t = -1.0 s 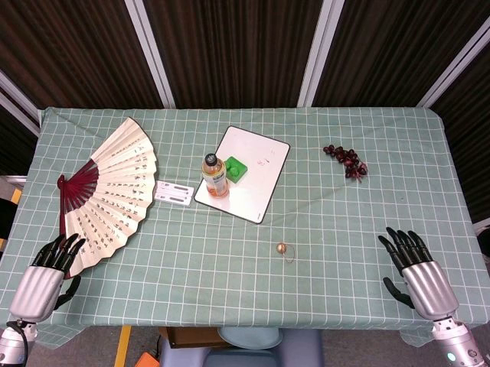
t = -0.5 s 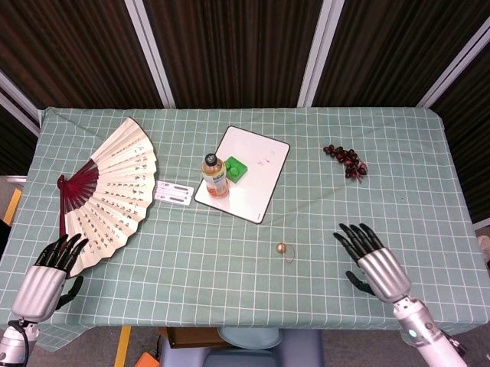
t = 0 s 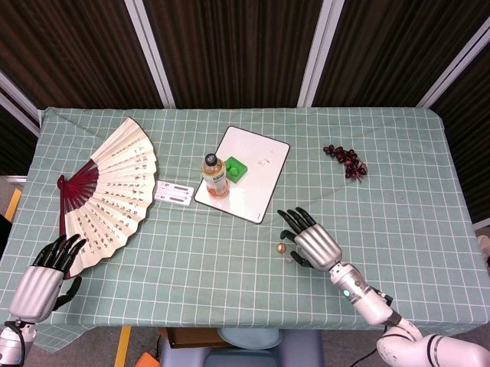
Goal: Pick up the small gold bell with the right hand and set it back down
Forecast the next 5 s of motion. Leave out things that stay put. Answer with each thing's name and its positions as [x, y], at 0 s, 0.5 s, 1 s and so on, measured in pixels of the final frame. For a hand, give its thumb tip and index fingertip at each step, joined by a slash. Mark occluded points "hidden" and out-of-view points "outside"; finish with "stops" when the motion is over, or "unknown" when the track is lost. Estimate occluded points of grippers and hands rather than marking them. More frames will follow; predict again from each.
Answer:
small gold bell: [281, 248] [281, 248] [281, 248] [282, 248] [283, 249] [280, 248] [279, 243] [290, 240] [286, 242] [286, 245] [283, 248]
right robot hand: [292, 252]/[282, 238] [290, 249]/[284, 241] [285, 250]/[280, 243] [282, 250]/[280, 245] [283, 250]/[281, 245] [281, 248]/[278, 243] [280, 244]/[278, 239] [293, 240]/[291, 235] [289, 243]/[287, 238] [288, 245]/[286, 241] [285, 248]/[283, 243]

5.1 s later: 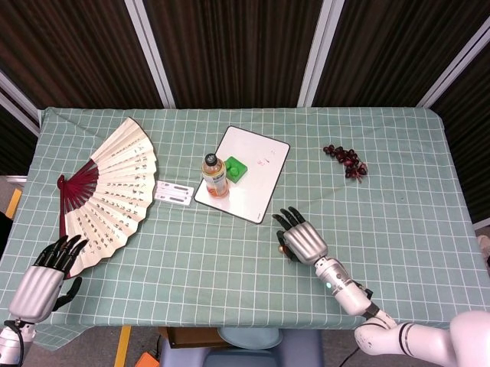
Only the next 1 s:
right robot hand: [284, 248]/[282, 244] [300, 250]/[289, 229] [358, 266]/[349, 229]

